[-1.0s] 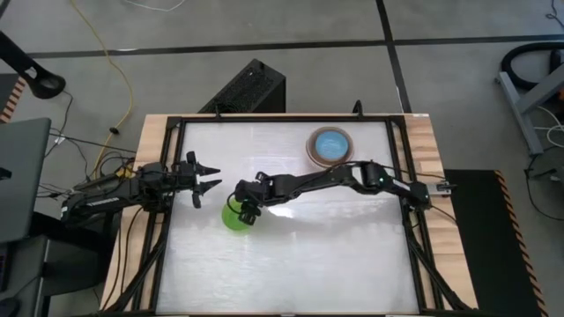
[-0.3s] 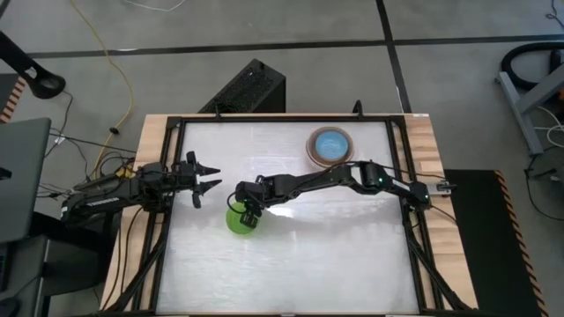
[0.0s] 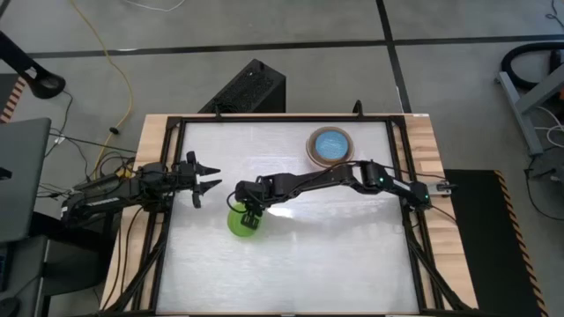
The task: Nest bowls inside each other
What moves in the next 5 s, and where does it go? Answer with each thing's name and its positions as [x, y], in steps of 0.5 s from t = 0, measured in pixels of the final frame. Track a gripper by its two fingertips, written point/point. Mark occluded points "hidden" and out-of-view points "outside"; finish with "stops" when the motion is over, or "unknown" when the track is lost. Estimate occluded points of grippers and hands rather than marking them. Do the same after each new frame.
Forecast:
green bowl: [244, 220] [265, 198] [309, 151] [318, 148] [326, 144] stops
robot's right gripper: [247, 207]/[247, 207] [269, 184]/[269, 183] [316, 143]/[316, 143] [333, 129]/[334, 129] [339, 133]/[339, 133] [340, 136]/[340, 136] [337, 139]/[337, 139] [339, 140]/[340, 140] [337, 141]/[341, 140] [335, 136]/[342, 133] [335, 132]/[341, 129]

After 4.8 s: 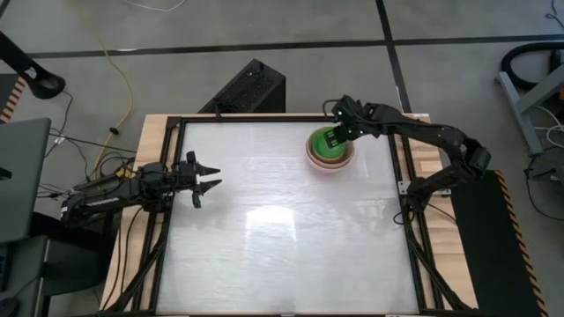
robot's right gripper: [335, 135]/[342, 132] [336, 134]/[338, 133] [322, 136]/[322, 136] [320, 167]/[320, 166] [314, 191]/[314, 190] [338, 185]/[338, 185] [348, 186]/[348, 185] [347, 188]/[347, 187] stops

